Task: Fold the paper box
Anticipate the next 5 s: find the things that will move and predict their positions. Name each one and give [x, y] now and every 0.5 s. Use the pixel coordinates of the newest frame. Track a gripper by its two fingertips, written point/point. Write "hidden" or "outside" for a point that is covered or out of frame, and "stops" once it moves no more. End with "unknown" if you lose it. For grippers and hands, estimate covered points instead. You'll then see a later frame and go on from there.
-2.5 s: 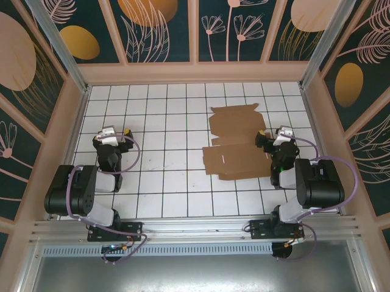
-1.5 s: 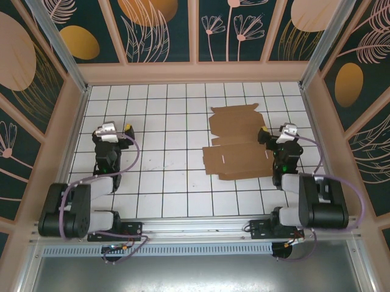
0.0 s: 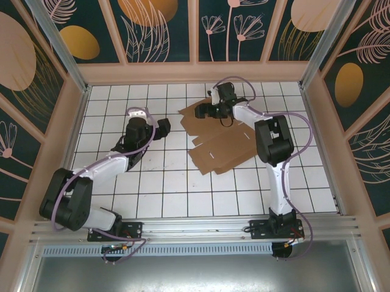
brown cardboard box: [219, 135] [218, 135] [217, 135] [215, 135] [210, 137] [207, 140] [204, 142] [200, 145] [199, 146] [200, 145] [205, 139]
robot's left gripper: [146, 125]/[165, 121] [184, 106]/[199, 104] [198, 117]/[209, 115] [192, 126]/[204, 122] [182, 146]/[194, 141] [187, 134]/[203, 129] [199, 139]/[207, 137] [190, 148]/[197, 147] [191, 148]/[197, 147] [189, 148]/[200, 146] [180, 147]/[195, 142]
robot's right gripper: [197, 113]/[213, 113] [229, 121]/[246, 126] [222, 143]/[236, 149] [223, 140]/[236, 148] [223, 120]/[235, 128] [232, 113]/[245, 120] [245, 130]/[258, 138] [237, 134]/[248, 140] [233, 140]/[238, 143] [235, 141]/[235, 141] [240, 133]/[240, 133]

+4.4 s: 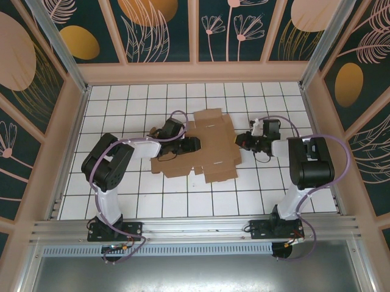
brown cardboard box: [199, 146] [204, 139] [210, 139] [208, 139] [208, 139] [207, 138] [205, 139] [202, 141] [200, 143] [201, 139] [201, 134]
robot's left gripper: [190, 148]/[199, 146] [182, 144]/[198, 139] [178, 149]/[193, 144] [178, 149]/[193, 144] [179, 149]/[194, 144] [179, 149]/[194, 144] [179, 148]/[194, 142] [179, 149]/[194, 143] [179, 149]/[194, 143] [178, 146]/[193, 141] [186, 118]/[201, 112]
robot's right gripper: [235, 140]/[235, 140] [239, 134]/[239, 134] [242, 135]/[242, 135] [240, 134]/[240, 134] [241, 133]/[241, 133] [240, 134]/[240, 134] [233, 131]/[241, 130] [243, 127]/[249, 129] [234, 140]/[239, 141] [236, 139]/[236, 139] [238, 128]/[238, 128]

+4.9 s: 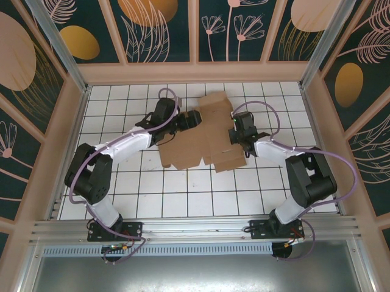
brown cardboard box: [201, 134] [201, 132] [192, 146] [190, 150] stops
robot's left gripper: [183, 123]/[199, 118] [195, 104]/[209, 98] [185, 106]/[201, 100] [182, 101]/[197, 97] [185, 102]/[199, 99] [187, 111]/[198, 108] [189, 119]/[198, 116] [194, 120]/[200, 116] [196, 118]/[199, 115] [196, 117]/[199, 115] [193, 119]/[201, 113]
robot's right gripper: [238, 130]/[238, 130] [239, 127]/[239, 127] [222, 128]/[222, 128] [214, 126]/[214, 126] stops

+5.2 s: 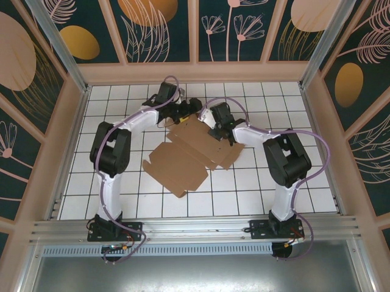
brown cardboard box: [192, 152] [199, 147] [195, 142] [194, 143] [193, 144] [193, 146] [193, 148] [193, 147] [194, 149] stops
robot's left gripper: [188, 117]/[201, 109] [164, 120]/[182, 117] [159, 121]/[173, 121] [169, 125]/[180, 126] [172, 126]/[182, 127] [177, 132]/[186, 133] [177, 138]/[188, 138] [178, 133]/[189, 133] [180, 135]/[191, 135] [180, 137]/[192, 137] [162, 110]/[176, 108]
robot's right gripper: [216, 126]/[216, 126] [228, 126]/[228, 126] [227, 122]/[227, 122] [225, 123]/[225, 123] [225, 124]/[225, 124] [223, 125]/[223, 125] stops

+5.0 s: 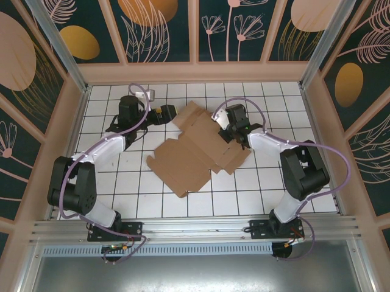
robot's left gripper: [161, 111]/[176, 109] [157, 110]/[171, 106] [145, 113]/[160, 108] [133, 113]/[149, 106] [138, 110]/[151, 102] [147, 103]/[158, 95] [157, 107]/[163, 102] [165, 122]/[171, 118] [168, 132]/[174, 129] [171, 130]/[177, 130] [170, 130]/[175, 131]
robot's right gripper: [225, 127]/[225, 127] [223, 120]/[223, 120] [216, 119]/[216, 119] [207, 121]/[208, 121] [205, 125]/[205, 124] stops

